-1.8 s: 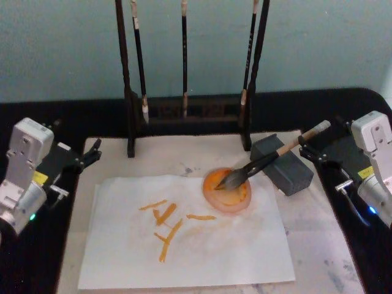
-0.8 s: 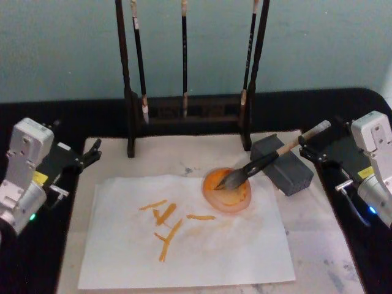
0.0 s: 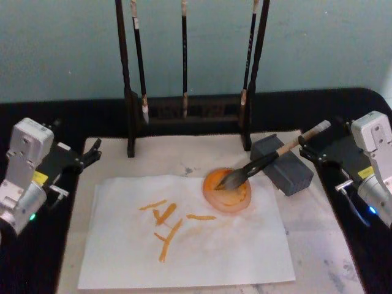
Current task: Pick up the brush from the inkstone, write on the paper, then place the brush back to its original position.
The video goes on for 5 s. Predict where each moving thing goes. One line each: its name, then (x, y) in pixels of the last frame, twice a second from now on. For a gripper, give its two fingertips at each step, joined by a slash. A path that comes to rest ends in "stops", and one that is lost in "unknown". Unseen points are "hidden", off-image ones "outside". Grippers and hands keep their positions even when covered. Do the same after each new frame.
robot's right gripper: (300, 136)/(336, 116) (300, 136)/(336, 116) (300, 137)/(335, 123) (304, 137)/(330, 143) (299, 131)/(320, 146) (292, 121)/(308, 140) (294, 118)/(308, 139) (288, 116)/(301, 137) (285, 115)/(297, 135) (285, 115)/(298, 135) (287, 119)/(295, 131)

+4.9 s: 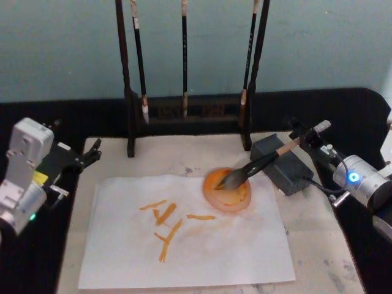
large calligraphy brush: (269, 158) (271, 159) (273, 161) (274, 161) (272, 155) (265, 141) (255, 146) (242, 152) (226, 161) (218, 172) (217, 177)
robot's right gripper: (287, 117)/(296, 132) (291, 124)/(293, 127) (292, 125)/(293, 127) (293, 126)/(293, 127) (291, 117)/(291, 118) (280, 91)/(280, 92) (254, 96)/(255, 95) (231, 110)/(232, 109) (210, 125)/(211, 123) (200, 140)/(200, 138) (199, 142)/(199, 141)

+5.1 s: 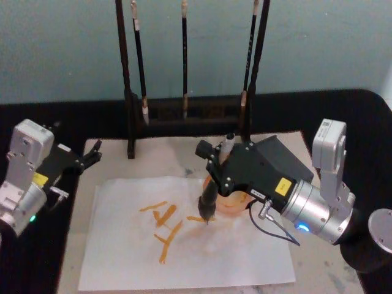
large calligraphy brush: (217, 178) (217, 184) (216, 191) (216, 198) (224, 182) (232, 166) (241, 148) (258, 138) (271, 132) (274, 140) (274, 144)
robot's right gripper: (198, 143)/(199, 142) (197, 147)/(198, 146) (195, 156)/(196, 154) (196, 165)/(197, 163) (196, 173)/(197, 171) (206, 152)/(207, 150) (232, 109)/(233, 108) (267, 86)/(268, 85) (287, 88)/(288, 89) (295, 99)/(295, 100) (295, 105)/(295, 106)

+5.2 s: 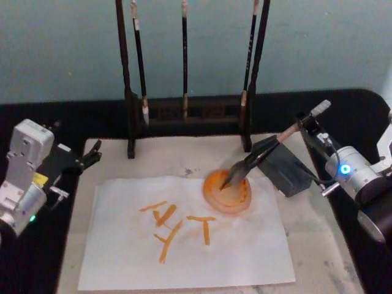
large calligraphy brush: (273, 145) (269, 149) (268, 150) (267, 149) (265, 146) (265, 147) (265, 147) (265, 150) stops
robot's right gripper: (294, 107)/(294, 108) (290, 112)/(290, 112) (289, 114)/(289, 114) (287, 113)/(288, 114) (283, 113)/(284, 113) (284, 114)/(284, 115) (285, 115)/(285, 116) (283, 113)/(285, 117) (279, 107)/(287, 121) (278, 104)/(290, 125) (289, 110)/(300, 131)

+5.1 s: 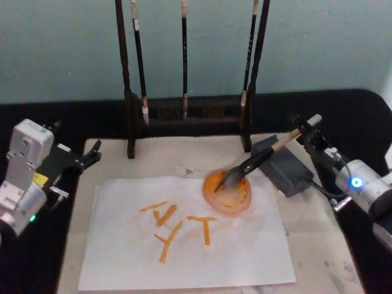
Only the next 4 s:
robot's right gripper: (291, 113)/(303, 134) (310, 126)/(322, 145) (293, 123)/(324, 122) (264, 137)/(301, 121) stops

